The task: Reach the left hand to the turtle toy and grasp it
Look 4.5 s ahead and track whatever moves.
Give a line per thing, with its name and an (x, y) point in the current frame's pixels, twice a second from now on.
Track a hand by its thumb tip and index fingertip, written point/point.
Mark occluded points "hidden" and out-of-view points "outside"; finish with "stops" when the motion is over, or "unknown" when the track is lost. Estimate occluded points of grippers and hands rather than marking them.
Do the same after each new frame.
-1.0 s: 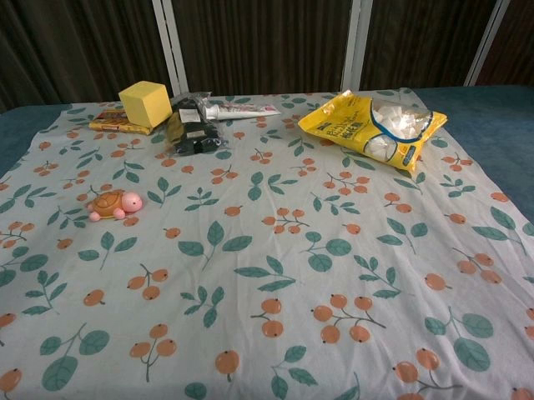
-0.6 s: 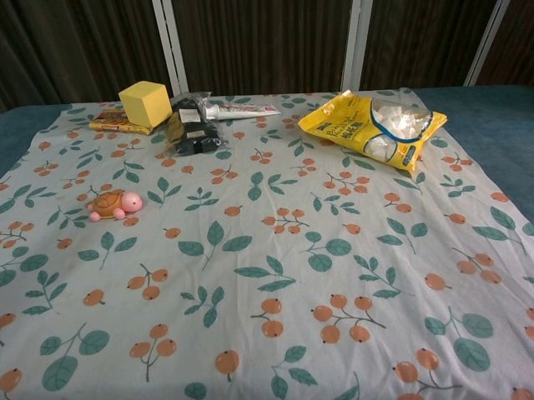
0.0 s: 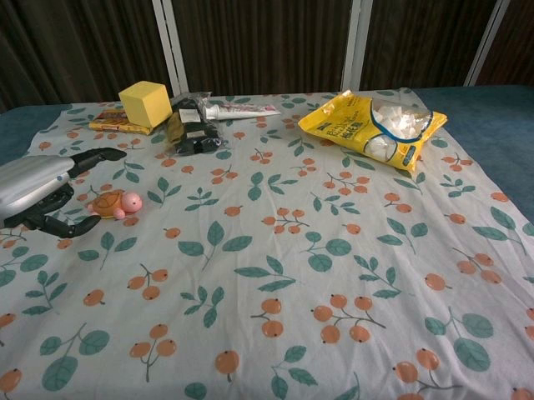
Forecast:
silver and black robot hand: (99, 217)/(126, 154) (108, 214)/(119, 177) (103, 220)/(111, 193) (101, 207)/(101, 186) (103, 211)/(102, 191) (105, 221)/(114, 190) (105, 220)/(113, 186) (105, 219)/(101, 201) (105, 220)/(113, 186) (105, 218)/(130, 162)

